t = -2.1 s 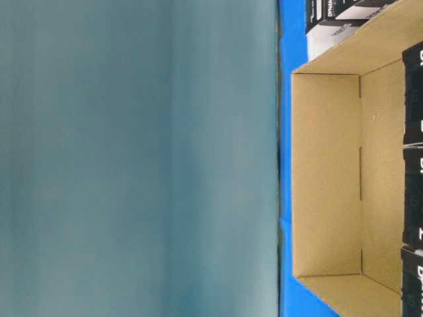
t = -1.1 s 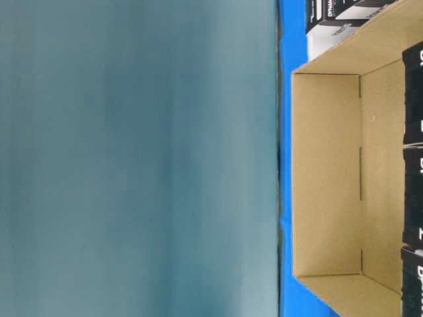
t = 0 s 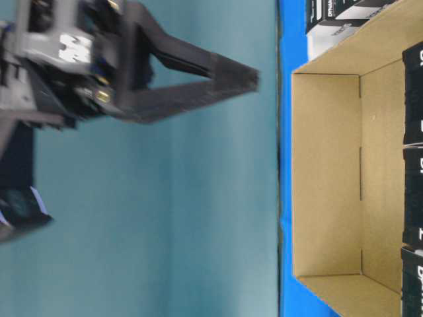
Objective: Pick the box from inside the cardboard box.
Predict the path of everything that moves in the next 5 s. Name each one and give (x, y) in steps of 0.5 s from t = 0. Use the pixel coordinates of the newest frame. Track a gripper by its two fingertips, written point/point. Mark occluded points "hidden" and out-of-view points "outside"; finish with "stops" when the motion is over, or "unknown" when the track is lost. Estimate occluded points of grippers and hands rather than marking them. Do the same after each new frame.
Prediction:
black and white Dynamixel box: (416, 94) (416, 94) (416, 94) (416, 94) (416, 94) (416, 94) (407, 95) (395, 100) (385, 106) (377, 108) (374, 106)
black robot gripper: (258, 79)/(252, 83) (293, 92)/(288, 99) (348, 91)/(329, 102) (421, 100)/(403, 106) (422, 93)/(412, 100) (422, 86)/(419, 94) (409, 92)/(402, 97) (388, 100)/(380, 104) (367, 106)/(361, 109) (333, 108)/(328, 111) (225, 94)/(220, 97)

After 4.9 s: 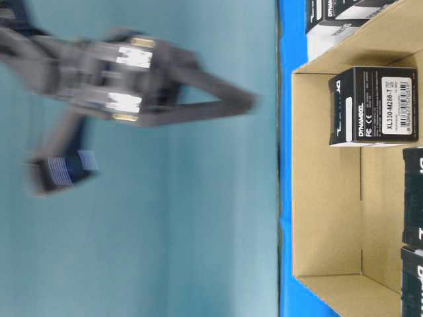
black and white Dynamixel box: (374, 106) (374, 106) (374, 106) (374, 106) (374, 106) (374, 106) (375, 106) (378, 106) (260, 98) (89, 31) hidden
black robot gripper: (256, 101)/(251, 104) (119, 69)/(115, 71) (83, 63)/(80, 66) (160, 77)/(150, 84) (263, 95)/(246, 109) (347, 104)/(321, 120) (385, 103)/(351, 116) (398, 111)/(362, 119) (267, 106)/(246, 114) (89, 20)/(71, 30) outside

